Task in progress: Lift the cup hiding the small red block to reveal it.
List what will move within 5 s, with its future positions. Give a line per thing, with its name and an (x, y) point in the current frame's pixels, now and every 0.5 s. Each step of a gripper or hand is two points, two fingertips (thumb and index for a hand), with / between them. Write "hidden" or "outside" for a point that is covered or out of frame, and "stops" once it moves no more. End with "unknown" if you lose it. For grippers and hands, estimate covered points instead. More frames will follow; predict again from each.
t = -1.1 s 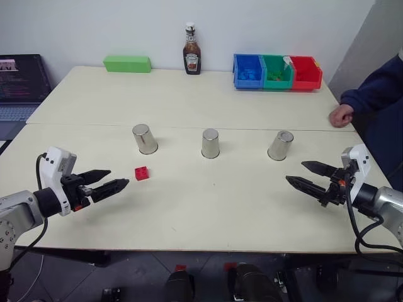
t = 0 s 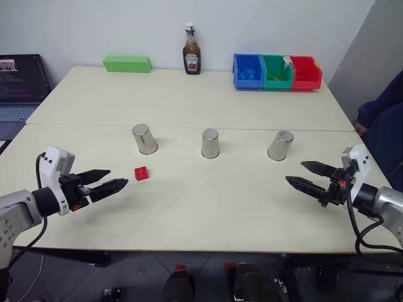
steel cup: (145, 139) (145, 139) (145, 139) (145, 139) (139, 155) (161, 138) (191, 134) (207, 146) (211, 148) stops
steel cup: (210, 143) (210, 143) (210, 143) (210, 143) (210, 143) (192, 145) (158, 144) (143, 137) stops
left gripper: (111, 171)/(128, 181) (110, 170)/(128, 180) (109, 168)/(127, 177) (109, 167)/(127, 177) (110, 167)/(127, 177) (110, 167)/(127, 177) (109, 166)/(127, 176) (108, 166)/(126, 176) (136, 159)/(153, 172) (179, 148)/(195, 164) (205, 139)/(221, 153)
right gripper: (301, 163)/(285, 177) (301, 163)/(285, 177) (301, 163)/(286, 177) (301, 164)/(286, 177) (302, 164)/(286, 177) (302, 164)/(286, 177) (301, 164)/(286, 177) (301, 164)/(285, 177) (290, 160)/(275, 180) (278, 156)/(264, 181) (285, 156)/(268, 179)
hand on the left: (361, 135)/(358, 131) (359, 131)/(355, 128) (345, 121)/(339, 118) (153, 143)/(130, 131) (149, 158)/(125, 155) (170, 141)/(151, 138) (203, 127)/(186, 122) (229, 118)/(208, 118) outside outside outside
hand on the right: outside outside outside (337, 105)/(332, 98) (217, 125)/(208, 121) (193, 138)/(181, 135) (189, 114)/(176, 109) (250, 50)/(239, 41) outside outside outside

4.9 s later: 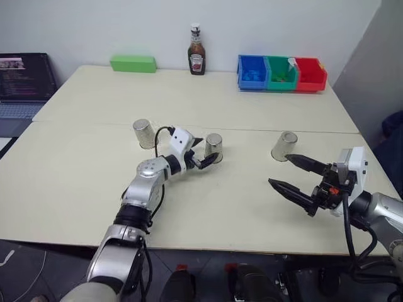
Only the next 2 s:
steel cup: (213, 148) (214, 149) (212, 144) (181, 151) (181, 152)
left gripper: (203, 139)/(219, 154) (211, 137)/(227, 148) (207, 131)/(223, 143) (176, 138)/(193, 147) (175, 142)/(194, 154)

